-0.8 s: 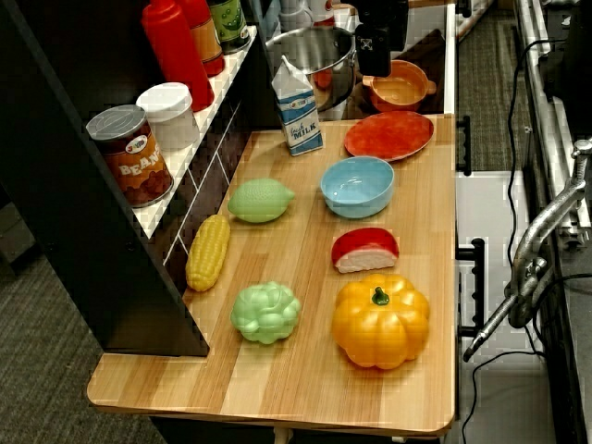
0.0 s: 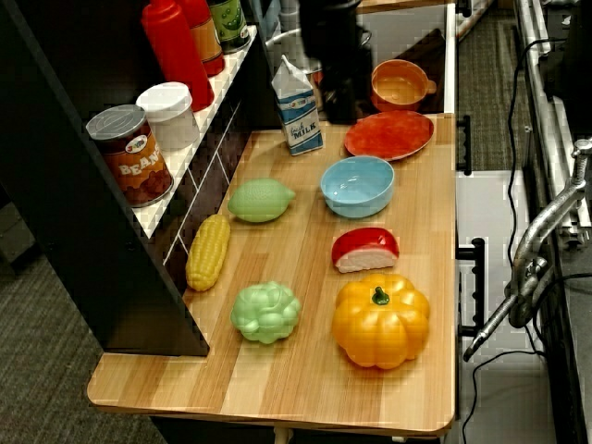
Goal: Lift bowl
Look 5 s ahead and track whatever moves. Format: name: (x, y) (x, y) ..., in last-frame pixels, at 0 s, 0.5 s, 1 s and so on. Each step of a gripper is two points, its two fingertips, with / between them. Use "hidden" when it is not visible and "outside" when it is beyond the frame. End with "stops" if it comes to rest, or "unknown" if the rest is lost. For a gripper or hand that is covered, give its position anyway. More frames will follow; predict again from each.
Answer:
light blue bowl: (358, 187) (358, 187) (358, 187) (358, 187) (364, 189) (372, 192) (371, 182) (358, 150) (345, 118) (333, 89) (326, 72)
black robot gripper: (340, 122)/(361, 96) (344, 152)/(361, 126) (350, 173)/(364, 147) (359, 179)/(371, 154) (367, 178)/(376, 159) (374, 176)/(379, 164) (373, 161)/(376, 154) (361, 128)/(364, 121) (349, 95)/(351, 89) (337, 66)/(340, 60) (331, 49)/(334, 43)

